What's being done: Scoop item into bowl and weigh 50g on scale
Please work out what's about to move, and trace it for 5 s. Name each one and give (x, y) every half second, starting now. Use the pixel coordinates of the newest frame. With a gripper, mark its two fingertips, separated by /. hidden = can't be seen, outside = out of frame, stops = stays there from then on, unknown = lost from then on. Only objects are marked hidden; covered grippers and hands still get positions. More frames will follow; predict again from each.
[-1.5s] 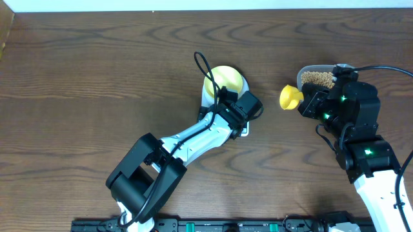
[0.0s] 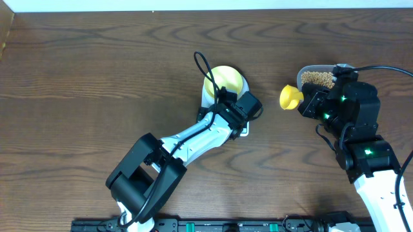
yellow measuring scoop: (292, 97) (292, 97) (292, 97) (294, 98) (296, 101) (297, 101) (305, 96) (316, 94) (316, 95) (313, 97) (311, 98)
robot's left gripper: (202, 118)/(228, 123) (200, 112)/(228, 117) (205, 114)/(234, 124) (206, 117)/(234, 128) (206, 117)/(234, 129) (205, 116)/(233, 128) (190, 105)/(218, 117) (181, 103)/(208, 116) (185, 100)/(209, 119) (181, 104)/(205, 122) (183, 102)/(206, 121)
robot's right gripper: (304, 86)/(304, 86) (304, 86)/(304, 86) (304, 86)/(304, 86) (307, 84)/(307, 84) (306, 93)/(306, 93) (307, 89)/(307, 89) (318, 84)/(318, 84) (331, 83)/(331, 83) (329, 84)/(329, 84) (324, 85)/(324, 85) (323, 87)/(323, 87)

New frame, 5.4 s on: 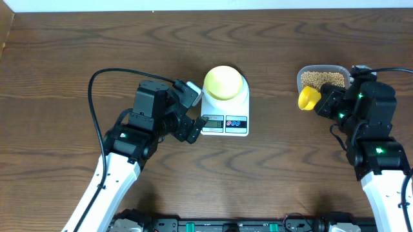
yellow measuring scoop: (311, 99) (311, 99) (333, 91) (341, 87) (342, 84) (339, 82) (336, 81) (335, 82) (333, 84) stops
robot's right gripper: (323, 87)/(323, 87) (321, 87)/(321, 87) (340, 76)/(340, 76) (348, 81)/(348, 81) (347, 73)/(347, 73) (344, 74)/(344, 74) (339, 76)/(339, 76) (334, 79)/(334, 79) (332, 79)/(332, 79) (336, 80)/(336, 80) (336, 85)/(336, 85)

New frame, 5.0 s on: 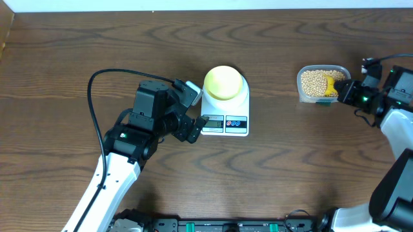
yellow measuring scoop: (330, 86) (331, 87) (332, 86) (333, 85) (334, 84) (328, 84) (323, 83) (318, 82) (289, 77) (263, 73) (252, 73)
robot's right gripper: (336, 85)/(336, 85) (340, 88)/(340, 88) (347, 90)/(347, 90) (349, 89)/(349, 89) (351, 85)/(351, 85) (360, 85)/(360, 85) (358, 84)/(358, 84) (336, 81)/(336, 81) (305, 73)/(305, 73) (278, 69)/(278, 69) (255, 68)/(255, 68)

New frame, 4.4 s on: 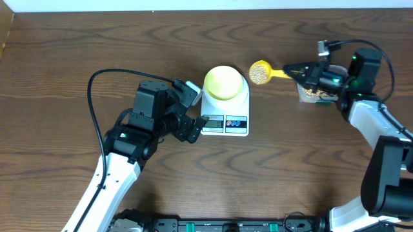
yellow measuring scoop: (266, 73) (254, 73) (242, 73) (232, 73) (228, 71) (226, 70) (225, 68) (260, 64) (295, 59) (330, 67) (340, 83)
robot's right gripper: (283, 68)/(283, 68) (258, 68)/(258, 68) (250, 68)/(250, 68) (244, 69)/(244, 69) (243, 68)/(243, 68) (235, 74)/(235, 74) (235, 74)/(235, 74) (236, 66)/(236, 66) (287, 56)/(287, 56) (342, 68)/(342, 68) (346, 82)/(346, 82)

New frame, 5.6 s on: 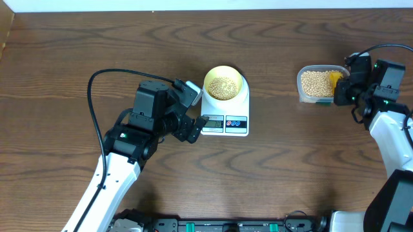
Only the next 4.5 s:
yellow measuring scoop: (337, 81) (333, 83) (328, 85) (326, 86) (329, 86) (332, 85) (334, 82) (336, 79) (332, 78) (326, 78)
robot's right gripper: (339, 82)/(339, 82) (327, 85)/(327, 85) (324, 85)/(324, 85) (328, 86)/(328, 86) (336, 87)/(336, 87) (343, 82)/(343, 82) (348, 79)/(348, 79) (355, 78)/(355, 78) (353, 78)/(353, 78) (346, 78)/(346, 78)

